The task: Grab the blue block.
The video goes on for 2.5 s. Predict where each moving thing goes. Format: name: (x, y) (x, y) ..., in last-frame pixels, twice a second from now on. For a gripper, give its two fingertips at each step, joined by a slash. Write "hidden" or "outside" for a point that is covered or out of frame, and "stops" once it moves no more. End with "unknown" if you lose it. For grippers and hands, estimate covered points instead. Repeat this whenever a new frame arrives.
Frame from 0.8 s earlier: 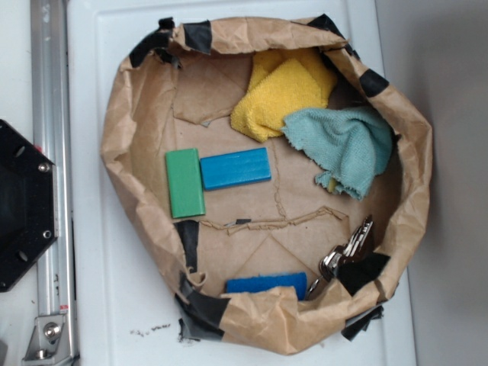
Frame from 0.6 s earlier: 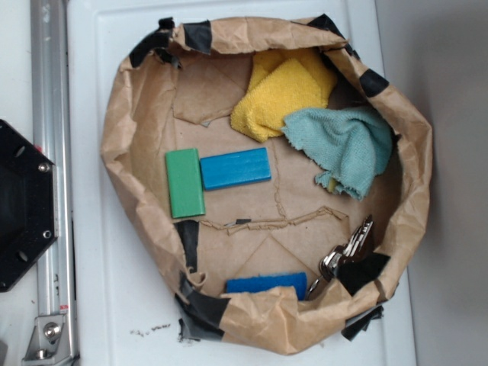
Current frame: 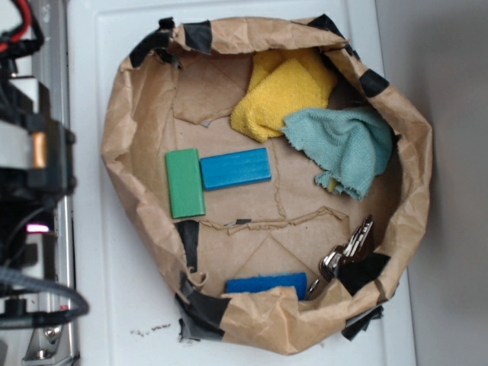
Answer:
black robot gripper: outside outside (179, 114)/(175, 179) (194, 121)/(191, 181) (218, 132)/(218, 184) (242, 143)/(245, 188)

